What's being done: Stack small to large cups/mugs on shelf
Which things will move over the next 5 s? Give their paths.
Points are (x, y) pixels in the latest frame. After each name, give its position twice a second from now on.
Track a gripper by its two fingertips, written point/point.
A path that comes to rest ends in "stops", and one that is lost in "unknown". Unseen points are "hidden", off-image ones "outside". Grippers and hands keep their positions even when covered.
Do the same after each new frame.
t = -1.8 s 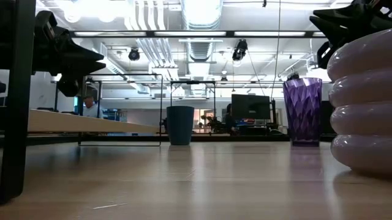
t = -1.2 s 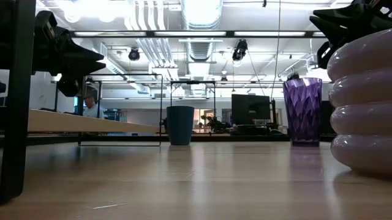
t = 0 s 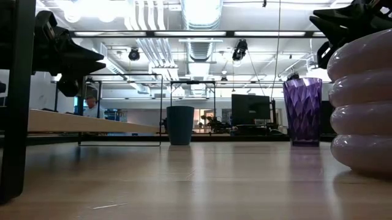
robot's left gripper: (103, 66)/(102, 60) (103, 66)/(102, 60) (103, 66)/(102, 60) (105, 55)/(103, 49) (107, 33)/(104, 27) outside outside outside outside outside (198, 41)/(200, 38)
robot's right gripper: (313, 13)/(311, 16) (313, 13)/(311, 16) (313, 13)/(311, 16) (316, 6)/(314, 9) (314, 9)/(312, 12) outside outside outside outside outside outside

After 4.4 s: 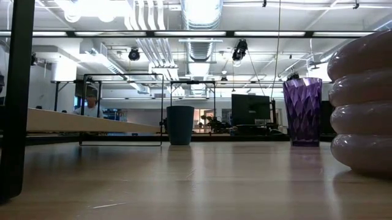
dark blue cup: (180, 125) (180, 125) (180, 125) (180, 125) (180, 125) (179, 125) (175, 125) (207, 59) (148, 50) (121, 80) (113, 91)
robot's left gripper: outside (200, 32)/(203, 30) (194, 61)/(196, 59) (197, 81)/(200, 79) (190, 101)/(194, 100) (185, 105)/(189, 104) (184, 108)/(184, 107) (209, 31)/(209, 31) (156, 31)/(156, 31) (129, 67)/(129, 67) (124, 68)/(124, 68)

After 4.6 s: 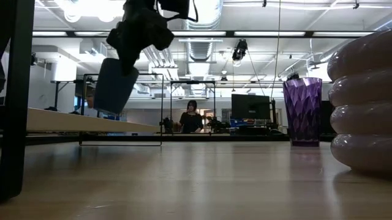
dark blue cup: (115, 86) (113, 92) (111, 98) (112, 99) stops
robot's left gripper: (126, 70)/(126, 70) (117, 70)/(117, 70) (121, 84)/(121, 84) (124, 81)/(127, 80) (134, 55)/(139, 52) outside outside outside outside outside outside
robot's right gripper: outside outside outside outside outside outside outside outside outside (360, 14)/(358, 19) (350, 38)/(348, 42)

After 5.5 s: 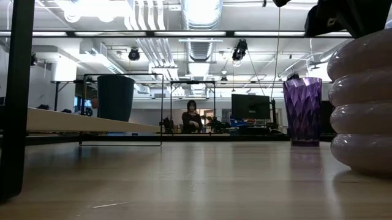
pink ribbed mug: (383, 103) (382, 102) (379, 101) (371, 94) (364, 90) (359, 98) (346, 93) (314, 77) (222, 40) (191, 37) (161, 35)
robot's right gripper: (370, 42)/(367, 46) (369, 63)/(366, 66) (359, 69)/(356, 72) (346, 74)/(346, 75) (341, 72)/(341, 72) (334, 64)/(331, 70) (312, 76)/(309, 82) (302, 79)/(302, 80) (209, 19)/(209, 21) outside/(184, 1) (151, 16)/(152, 17)

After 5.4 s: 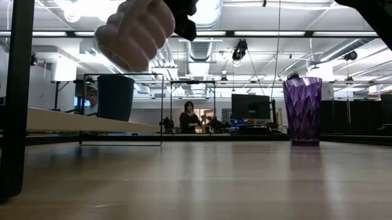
pink ribbed mug: (136, 32) (158, 53) (181, 74) (188, 90) (185, 104) (182, 117) (182, 117) (182, 117) (182, 117) (182, 117) (163, 89)
robot's left gripper: outside outside outside outside outside outside (120, 7)/(124, 1) (152, 49)/(157, 45) (166, 68)/(173, 65) (164, 87)/(171, 84) (153, 95)/(154, 95)
robot's right gripper: (151, 33)/(152, 34) (151, 36)/(152, 37) (199, 68)/(200, 69) (188, 88)/(189, 89) (194, 102)/(194, 103) (182, 79)/(185, 84) (228, 12)/(229, 17) outside/(266, 0) (289, 17)/(290, 20) (296, 27)/(296, 30) (295, 26)/(295, 29)

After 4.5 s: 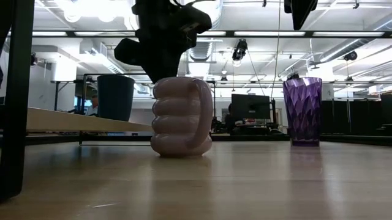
pink ribbed mug: (182, 117) (163, 89) (145, 61) (111, 55) (85, 73) (73, 78) (69, 79) stops
robot's left gripper: (164, 87)/(171, 84) (153, 95)/(154, 95) (144, 57)/(145, 56) (109, 46)/(109, 46) (73, 63)/(73, 62) (66, 72)/(68, 71) (64, 62)/(66, 61) (64, 41)/(66, 39) (132, 0)/outside outside outside
robot's right gripper: (296, 27)/(296, 30) (295, 26)/(295, 29) (293, 26)/(293, 29) (292, 26)/(292, 29) (292, 26)/(292, 29) (291, 26)/(291, 29) (291, 26)/(291, 29) (291, 26)/(291, 29) (295, 30)/(295, 32) (310, 57)/(311, 58) (301, 76)/(302, 77)

